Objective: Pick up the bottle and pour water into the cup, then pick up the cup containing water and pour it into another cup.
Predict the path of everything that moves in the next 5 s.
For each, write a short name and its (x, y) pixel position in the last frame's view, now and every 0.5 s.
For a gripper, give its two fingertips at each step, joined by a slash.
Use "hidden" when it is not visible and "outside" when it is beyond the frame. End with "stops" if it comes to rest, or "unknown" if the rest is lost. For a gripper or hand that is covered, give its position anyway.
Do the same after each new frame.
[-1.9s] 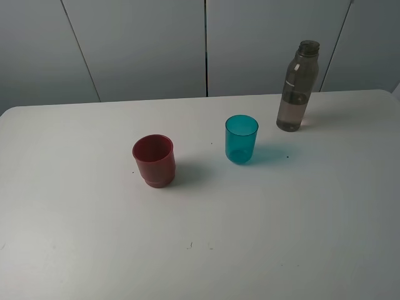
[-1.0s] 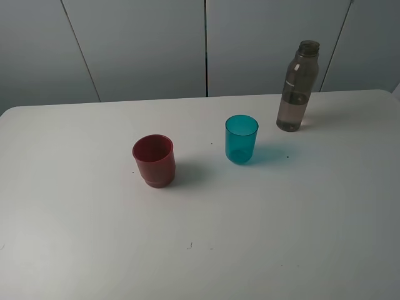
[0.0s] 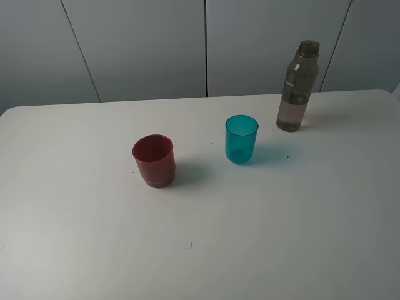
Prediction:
black robot gripper: outside outside outside outside outside outside (306, 104)/(315, 97) (292, 114)/(313, 103) (285, 111)/(309, 98) (277, 109)/(303, 96) (274, 104)/(301, 91)

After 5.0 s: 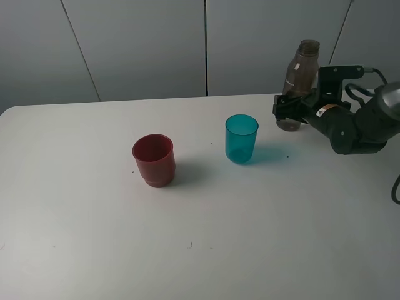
smoky transparent bottle: (298, 87) (298, 87) (298, 87) (298, 87) (298, 87) (298, 87) (298, 87) (296, 84) (291, 78) (286, 71) (281, 71)
black robot gripper: (274, 103)/(301, 91) (272, 97)/(299, 85) (271, 97)/(298, 86) (271, 95)/(298, 85) (271, 94)/(297, 84) (272, 94)/(295, 84) (272, 94)/(293, 85) (271, 92)/(291, 82) (269, 87)/(288, 75) (267, 83)/(285, 68) (264, 84)/(281, 67)

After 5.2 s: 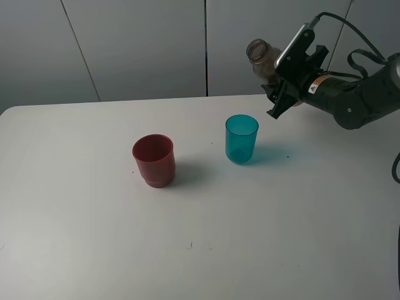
smoky transparent bottle: (278, 74) (282, 79) (286, 77) (289, 80) (290, 83) (290, 84) (288, 86) (287, 87) stops
black robot gripper: (262, 87)/(277, 68) (262, 91)/(278, 72) (269, 89)/(283, 69) (274, 92)/(285, 71) (277, 96)/(286, 73) (280, 97)/(288, 73) (282, 99)/(287, 74) (282, 99)/(286, 75) stops

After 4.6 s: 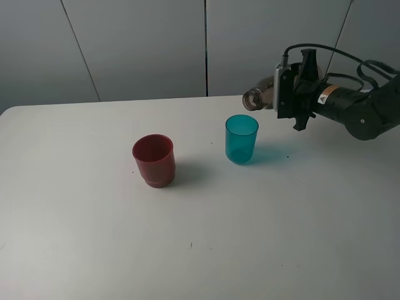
smoky transparent bottle: (286, 88) (286, 88) (287, 87) (289, 86) (290, 84) (290, 82) (290, 81) (290, 78) (290, 75) (290, 73) (290, 71)
black robot gripper: (284, 100)/(284, 76) (285, 100)/(283, 76) (287, 99)/(284, 75) (289, 97)/(285, 73) (290, 96)/(285, 72) (290, 94)/(285, 71) (291, 93)/(284, 69) (291, 90)/(284, 67) (292, 87)/(283, 64) (292, 85)/(282, 63) (291, 84)/(282, 61)

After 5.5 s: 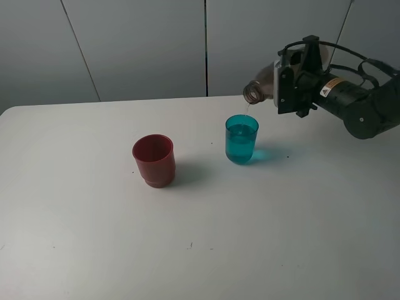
smoky transparent bottle: (288, 73) (286, 84) (306, 78) (318, 76) (317, 78) (314, 81) (311, 83) stops
black robot gripper: (286, 86)/(285, 62) (276, 96)/(285, 73) (285, 88)/(306, 75) (294, 83)/(316, 76) (291, 84)/(316, 77) (287, 87)/(313, 79) (282, 89)/(311, 80) (283, 97)/(313, 86) (288, 110)/(319, 97) (284, 143)/(316, 125) (265, 163)/(295, 140)

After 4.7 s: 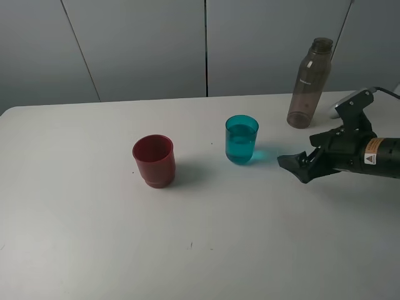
teal transparent cup: (241, 139) (241, 139) (241, 139) (241, 139) (241, 138) (241, 138) (241, 138) (241, 138) (241, 138) (241, 133) (240, 124)
black robot gripper: (277, 159)/(310, 137) (256, 166)/(284, 143) (237, 163)/(262, 138) (234, 155)/(261, 132) (229, 151)/(257, 128) (226, 147)/(253, 125) (222, 147)/(249, 124) (216, 150)/(244, 127) (214, 147)/(242, 125) (214, 140)/(240, 121) (215, 131)/(238, 115)

